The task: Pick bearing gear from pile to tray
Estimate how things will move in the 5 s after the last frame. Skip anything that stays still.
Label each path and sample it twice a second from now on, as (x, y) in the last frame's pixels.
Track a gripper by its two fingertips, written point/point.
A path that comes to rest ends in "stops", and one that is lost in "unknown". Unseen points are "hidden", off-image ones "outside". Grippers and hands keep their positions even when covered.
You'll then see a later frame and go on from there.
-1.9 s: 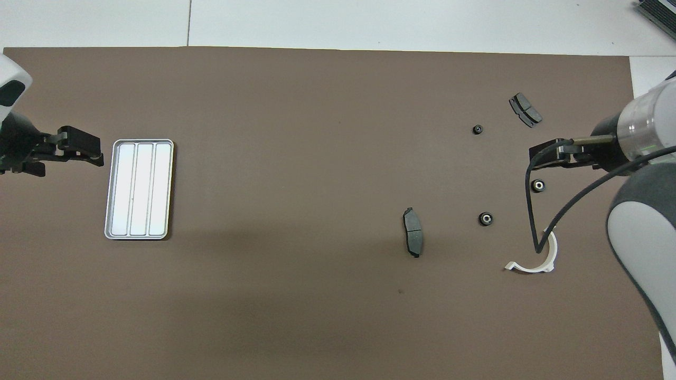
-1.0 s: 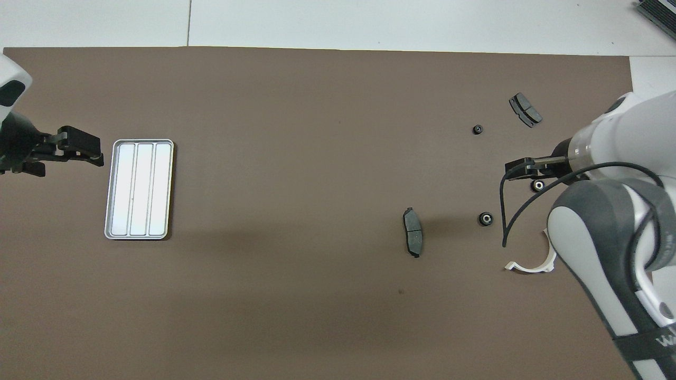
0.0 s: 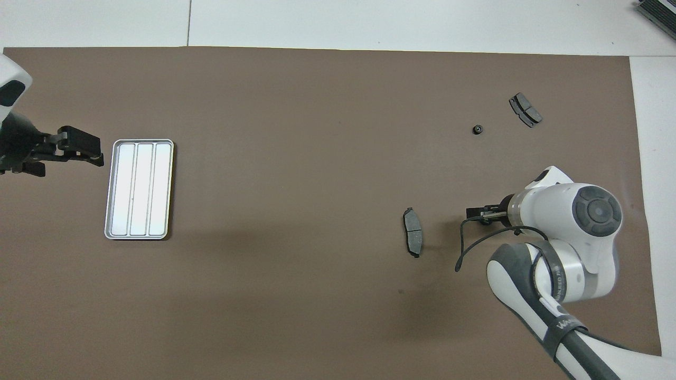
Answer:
black bearing gear: (486, 218) hidden hidden hidden hidden hidden hidden (316, 205) stops
robot's left gripper: (93, 158)/(38, 168) (93, 158)/(38, 168) (93, 158)/(38, 168) (93, 158)/(38, 168) (93, 158)/(38, 168) (94, 158)/(38, 168) (104, 158)/(47, 166) (157, 149)/(101, 152) (260, 178)/(209, 179) (306, 182)/(263, 182) (328, 192)/(290, 194)
robot's right gripper: (505, 214)/(470, 216) (495, 217)/(471, 219) (487, 206)/(473, 207) (428, 193)/(414, 193) (368, 193)/(353, 192) (329, 198)/(315, 197) (327, 203)/(309, 202) (372, 169)/(334, 165) (441, 146)/(401, 143) (510, 152)/(472, 153) (551, 164)/(514, 166)

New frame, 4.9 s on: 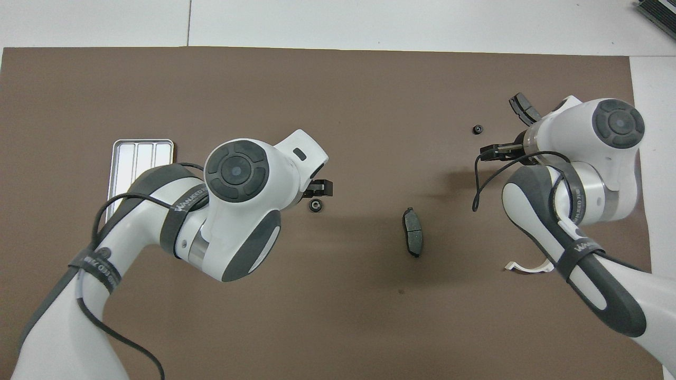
black bearing gear: (316, 205) hidden hidden hidden hidden (209, 139) (189, 144) (132, 181) (135, 186) hidden (135, 186)
black bearing gear: hidden (538, 186) (537, 186) (534, 186) (524, 178) (426, 165) (420, 165) hidden (327, 196) stops
robot's left gripper: (326, 189)/(286, 190) (330, 193)/(293, 197) (327, 197)/(300, 200) (323, 201)/(307, 203) (304, 173)/(290, 176) (178, 134)/(163, 136) (125, 166)/(110, 166) (142, 179)/(110, 180) (175, 152)/(143, 154) (280, 165)/(248, 169) (330, 174)/(300, 176)
robot's right gripper: (542, 159)/(505, 161) (551, 179)/(516, 180) (549, 181)/(515, 182) (536, 180)/(523, 180) (504, 162)/(491, 162) (409, 161)/(396, 159) (344, 176)/(330, 175) (336, 190)/(323, 189) (358, 177)/(324, 174) (435, 135)/(398, 131) (487, 121)/(451, 117)

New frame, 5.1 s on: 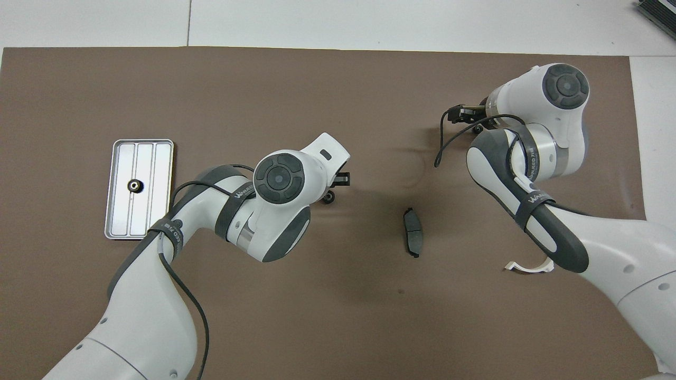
black bearing gear: (327, 196) hidden hidden hidden hidden (170, 150) (118, 179) (120, 203) (126, 213) hidden hidden
small black bearing gear: (477, 130) (477, 130) (477, 130) hidden hidden hidden hidden hidden (336, 202) stops
robot's left gripper: (336, 175)/(307, 177) (333, 180)/(308, 180) (334, 190)/(314, 189) (330, 190)/(317, 190) (290, 156)/(276, 158) (161, 136)/(147, 137) (120, 172)/(107, 171) (127, 204)/(114, 202) (134, 196)/(106, 192) (230, 165)/(200, 168) (325, 179)/(296, 181)
robot's right gripper: (491, 122)/(456, 119) (489, 126)/(460, 123) (480, 126)/(471, 125) (447, 123)/(437, 122) (404, 135)/(395, 134) (353, 166)/(344, 165) (341, 194)/(332, 193) (356, 190)/(321, 188) (403, 156)/(362, 150) (487, 141)/(440, 135) (578, 149)/(525, 145)

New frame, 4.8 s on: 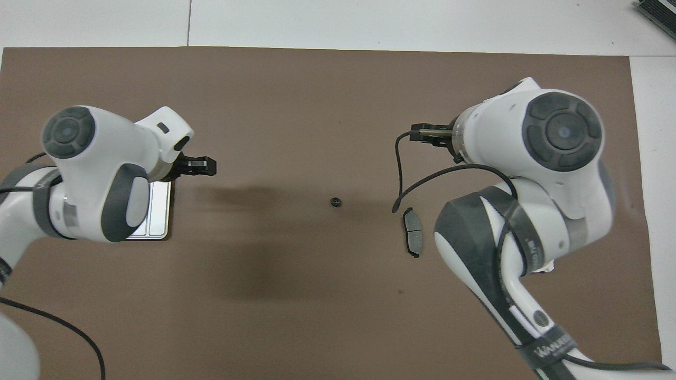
small black bearing gear: (336, 202) (336, 202) hidden hidden hidden hidden hidden hidden (149, 165) stops
robot's left gripper: (295, 171)/(266, 175) (343, 182)/(316, 182) (343, 188)/(319, 186) (346, 199)/(325, 197) (339, 198)/(330, 197) (324, 180)/(314, 180) (215, 136)/(205, 137) (156, 148)/(146, 147) (148, 152)/(125, 148) (123, 151)/(76, 145) (78, 175)/(20, 171)
robot's right gripper: (544, 143)/(494, 139) (621, 152)/(564, 147) (623, 162)/(565, 157) (614, 173)/(557, 168) stops

